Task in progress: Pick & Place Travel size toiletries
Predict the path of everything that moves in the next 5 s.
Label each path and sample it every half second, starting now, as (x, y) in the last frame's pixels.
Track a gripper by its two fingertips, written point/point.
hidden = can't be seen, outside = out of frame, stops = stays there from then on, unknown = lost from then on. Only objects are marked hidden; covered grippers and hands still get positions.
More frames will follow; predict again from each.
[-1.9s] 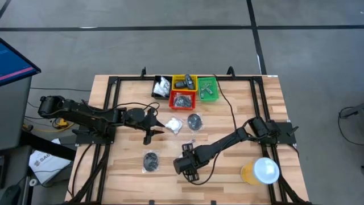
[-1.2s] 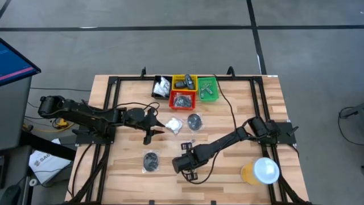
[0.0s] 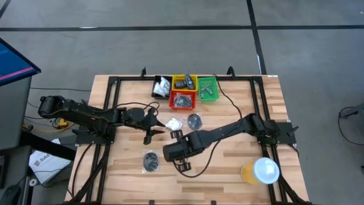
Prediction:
robot's left gripper: (165, 127)/(165, 132) (166, 127)/(165, 132) (168, 132)/(166, 137) (168, 132)/(166, 139) (169, 132)/(167, 138) (168, 135)/(168, 135) (168, 132)/(167, 133) (166, 122)/(166, 122) (161, 103)/(161, 103) (157, 96)/(157, 96) (156, 97)/(156, 97)
robot's right gripper: (174, 153)/(174, 151) (169, 144)/(169, 143) (168, 141)/(168, 139) (167, 139)/(167, 137) (166, 137)/(166, 136) (168, 136)/(167, 133) (172, 137)/(171, 129) (178, 133)/(178, 123) (178, 134)/(178, 125) stops

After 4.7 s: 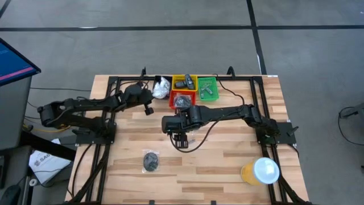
robot's left gripper: (156, 95)/(156, 96) (159, 95)/(159, 95) (160, 96)/(160, 96) (157, 92)/(159, 96) (155, 88)/(158, 94) (152, 91)/(155, 97) (161, 115)/(161, 122) (163, 121)/(163, 128) (165, 123)/(165, 130) stops

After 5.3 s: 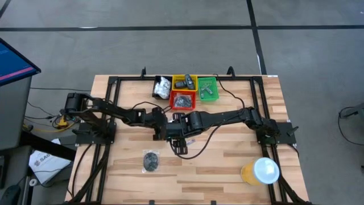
white plastic packet: (174, 125) (174, 125) (174, 124) (170, 109) (165, 94) (162, 82) (162, 83) stops
robot's left gripper: (167, 122)/(167, 129) (167, 123)/(168, 128) (168, 123)/(168, 123) (164, 107)/(164, 107) (156, 89)/(156, 89) (155, 80)/(155, 80) (156, 81)/(156, 81) (154, 79)/(155, 81) (153, 77)/(156, 80) (154, 88)/(156, 92) (158, 116)/(158, 120)

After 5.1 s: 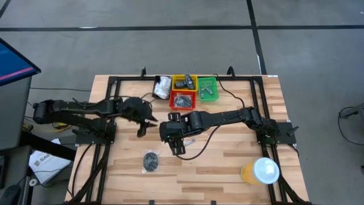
black disc in clear wrapper: (151, 162) (151, 162) (151, 162) (151, 162) (151, 162) (151, 163) (152, 165) (153, 167) (162, 150) (169, 130) (174, 111)
robot's left gripper: (158, 121)/(158, 125) (153, 143)/(152, 147) (151, 148)/(150, 152) (148, 149)/(147, 154) (146, 149)/(145, 155) (146, 152)/(146, 158) (145, 156)/(145, 157) (148, 158)/(148, 158) (157, 148)/(157, 148) (161, 125)/(161, 125) (167, 106)/(167, 106)
robot's right gripper: (170, 140)/(169, 131) (171, 146)/(170, 136) (173, 153)/(172, 143) (173, 153)/(172, 143) (173, 153)/(172, 143) (172, 153)/(171, 143) (172, 153)/(172, 143) (172, 151)/(171, 141) (171, 148)/(171, 138) stops

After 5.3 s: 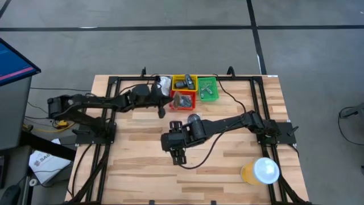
black disc in clear wrapper: (177, 100) (179, 95) (183, 95) (185, 97) (185, 99) stops
robot's left gripper: (173, 100)/(173, 100) (178, 93)/(178, 93) (182, 94)/(182, 94) (182, 96)/(182, 97) (179, 95)/(181, 99) (174, 95)/(176, 100) (168, 108)/(169, 113) (166, 116)/(167, 121) stops
robot's right gripper: (170, 150)/(170, 140) (171, 152)/(170, 142) (171, 150)/(170, 140) (171, 150)/(170, 140) (171, 150)/(170, 140) (172, 150)/(172, 140) (182, 144)/(181, 135) (188, 134)/(188, 129) (190, 136)/(190, 132) (192, 143)/(192, 139) (191, 144)/(191, 139)

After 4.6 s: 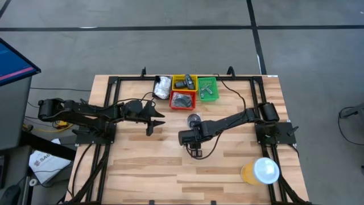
robot's right gripper: (191, 143)/(191, 139) (191, 144)/(191, 139) (191, 143)/(191, 139) (190, 142)/(190, 138) (190, 144)/(190, 140) (190, 144)/(190, 140) (191, 144)/(191, 140) (192, 144)/(192, 141) (193, 142)/(193, 140) (191, 136)/(191, 134) (191, 124)/(192, 123)

